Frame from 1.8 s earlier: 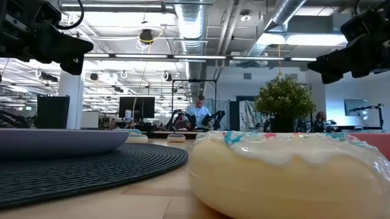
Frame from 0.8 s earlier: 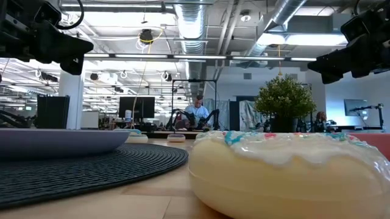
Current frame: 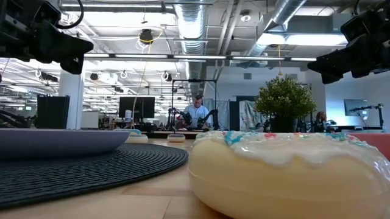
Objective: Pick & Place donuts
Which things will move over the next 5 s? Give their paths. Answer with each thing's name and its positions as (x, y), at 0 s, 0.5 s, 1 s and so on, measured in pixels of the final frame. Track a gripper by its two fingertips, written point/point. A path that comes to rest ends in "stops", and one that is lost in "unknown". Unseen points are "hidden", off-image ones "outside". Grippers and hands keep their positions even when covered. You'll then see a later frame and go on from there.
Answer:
robot's left gripper: (92, 48)/(92, 48) (100, 52)/(98, 50) (104, 65)/(106, 54) (120, 58)/(129, 50) (141, 96)/(150, 95) (138, 124)/(152, 128) (135, 126)/(151, 129) (132, 133)/(148, 136) (124, 139)/(142, 143) (131, 140)/(149, 142) (128, 141)/(146, 143)

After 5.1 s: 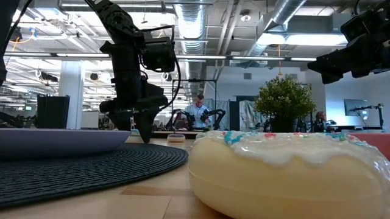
small white-frosted donut: (136, 139) (136, 139) (137, 137) (135, 122) (92, 109) hidden hidden hidden hidden hidden hidden
robot's left gripper: (128, 141)/(145, 143) (130, 142)/(143, 143) (131, 141)/(143, 143) (134, 130)/(144, 131) (93, 111)/(99, 111) (5, 133)/(6, 139) (3, 132)/(1, 139) (0, 132)/outside (37, 109)/(46, 107) (128, 58)/(131, 49) (176, 21)/outside

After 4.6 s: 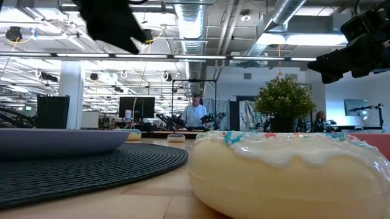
robot's left gripper: (139, 53)/(146, 42) (174, 29)/(166, 2) (166, 64)/(163, 51) (153, 60)/(151, 49) (151, 61)/(149, 52) (151, 62)/(148, 54) (149, 64)/(146, 57) stops
robot's right gripper: (315, 63)/(308, 67) (313, 60)/(307, 65) (300, 36)/(295, 46) (268, 59)/(272, 67) (285, 108)/(284, 109) (291, 135)/(287, 135) (285, 137)/(281, 136) (283, 137)/(277, 135) (285, 136)/(280, 137) (279, 136)/(276, 136) (280, 137)/(276, 135)

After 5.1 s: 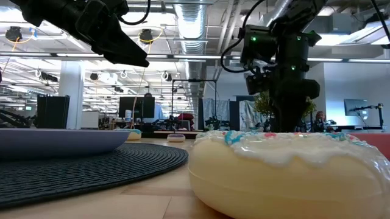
robot's left gripper: (149, 64)/(147, 57) (149, 64)/(147, 57) (149, 65)/(147, 57) (149, 65)/(147, 57) (149, 65)/(147, 56) (149, 65)/(147, 56) (150, 64)/(147, 55) (150, 64)/(147, 56) (150, 64)/(147, 56) (148, 64)/(152, 57) (152, 92)/(166, 85)
robot's right gripper: (283, 140)/(279, 139) (284, 143)/(281, 142) (283, 143)/(282, 142) (299, 103)/(298, 107) outside outside outside outside outside (377, 72)/(381, 88) (353, 80)/(360, 93)

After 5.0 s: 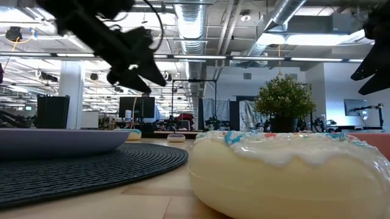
small purple-frosted donut: (176, 138) (176, 138) (176, 138) (176, 138) (176, 138) (177, 138) (180, 138) (182, 138) stops
robot's left gripper: (152, 92)/(166, 85) (170, 115)/(187, 114) (168, 131)/(187, 133) (166, 141)/(185, 144) (168, 141)/(187, 144) (170, 143)/(185, 144) (169, 140)/(183, 142) (169, 137)/(184, 139) (173, 135)/(187, 137) (178, 138)/(191, 140) (179, 142)/(192, 144)

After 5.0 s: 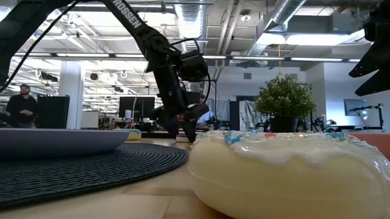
small purple-frosted donut: (185, 138) (185, 138) (185, 129) (162, 103) (115, 87) (64, 110) (59, 119) hidden hidden hidden hidden
robot's left gripper: (179, 142)/(192, 144) (179, 142)/(192, 144) (182, 132)/(195, 132) (165, 112)/(177, 113) (102, 72)/(110, 70) (52, 117)/(61, 120) (57, 128)/(68, 126) (56, 129)/(68, 126) (84, 104)/(100, 99) (105, 99)/(120, 100) (115, 125)/(130, 127)

